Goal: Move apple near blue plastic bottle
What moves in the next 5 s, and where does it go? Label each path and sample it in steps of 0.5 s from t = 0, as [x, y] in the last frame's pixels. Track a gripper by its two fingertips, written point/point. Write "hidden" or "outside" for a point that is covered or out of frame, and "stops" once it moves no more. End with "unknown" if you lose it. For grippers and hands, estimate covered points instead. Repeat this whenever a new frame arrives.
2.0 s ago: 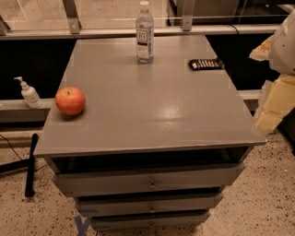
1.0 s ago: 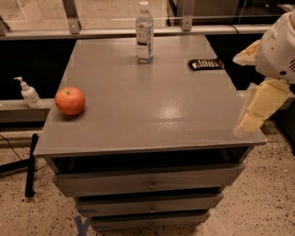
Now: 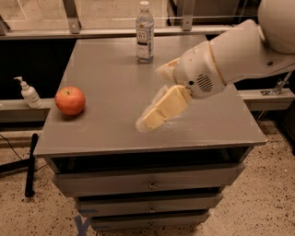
red apple: [70, 101] [70, 101] [70, 101] [70, 101] [70, 101] [70, 101] [70, 101] [70, 101] [70, 101] [72, 98] [91, 93]
white gripper with yellow fingers: [140, 127]/[157, 71] [137, 125]/[154, 68] [128, 123]/[147, 68] [116, 122]/[138, 68] [103, 118]/[127, 66] [88, 115]/[113, 67] [76, 116]/[100, 70] [68, 117]/[91, 75] [62, 117]/[82, 82] [62, 109]/[75, 86] [81, 103]/[93, 81]

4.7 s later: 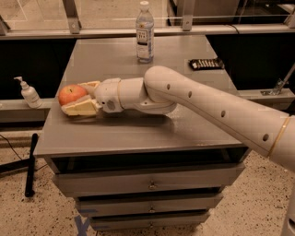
red apple: [73, 98] [100, 90] [112, 85] [117, 81] [128, 75] [143, 68] [157, 60] [160, 56] [162, 55] stops
white gripper with yellow fingers: [64, 109]/[76, 86] [90, 101]/[102, 78] [102, 96]/[114, 73] [108, 93]/[120, 69] [119, 86]/[131, 64] [134, 78]/[146, 57] [148, 70]/[161, 50] [152, 65]/[165, 47] [153, 63]/[166, 45] [152, 64]/[168, 45] [151, 69]/[173, 46]

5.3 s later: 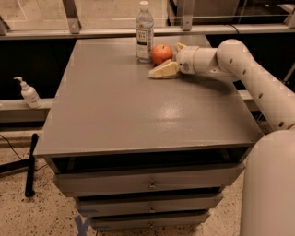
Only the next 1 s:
white gripper with yellow fingers: [150, 74]/[177, 45] [160, 69]/[186, 38] [180, 60]/[207, 25]

